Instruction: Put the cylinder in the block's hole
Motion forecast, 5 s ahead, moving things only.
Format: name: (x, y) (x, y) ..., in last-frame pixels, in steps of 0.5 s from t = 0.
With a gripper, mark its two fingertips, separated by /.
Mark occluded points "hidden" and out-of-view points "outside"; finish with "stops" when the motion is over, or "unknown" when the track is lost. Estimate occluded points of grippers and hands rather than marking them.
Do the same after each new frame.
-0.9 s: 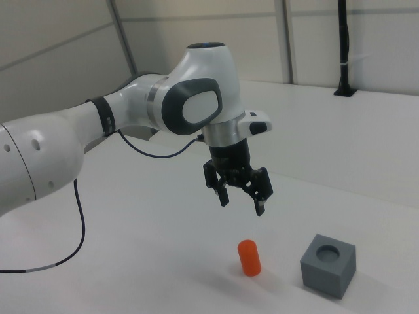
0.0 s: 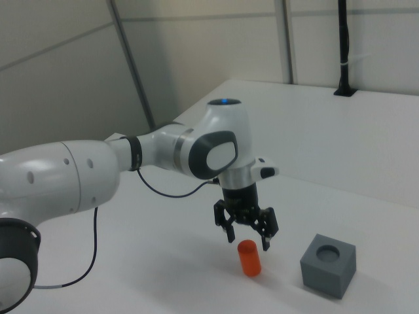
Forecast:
orange cylinder: (249, 258) (263, 247) (276, 236) (289, 225) (318, 237) (324, 244) (325, 245) (327, 243) (328, 242) (325, 245) (325, 245)
black robot gripper: (231, 241)/(266, 249) (246, 234)/(275, 242) (260, 227)/(285, 236) (274, 220)/(295, 229) (302, 232)/(323, 242) (307, 239)/(328, 249) (308, 240)/(329, 250) (311, 238)/(332, 247) (310, 237)/(332, 247) (302, 240)/(330, 253) (279, 228)/(311, 240)

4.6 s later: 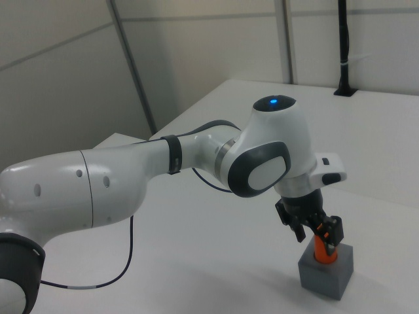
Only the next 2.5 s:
black robot gripper: (301, 241)/(330, 254) (274, 224)/(306, 237) (247, 207)/(281, 220) (226, 195)/(261, 207) (214, 189)/(247, 201) (202, 183)/(233, 195)

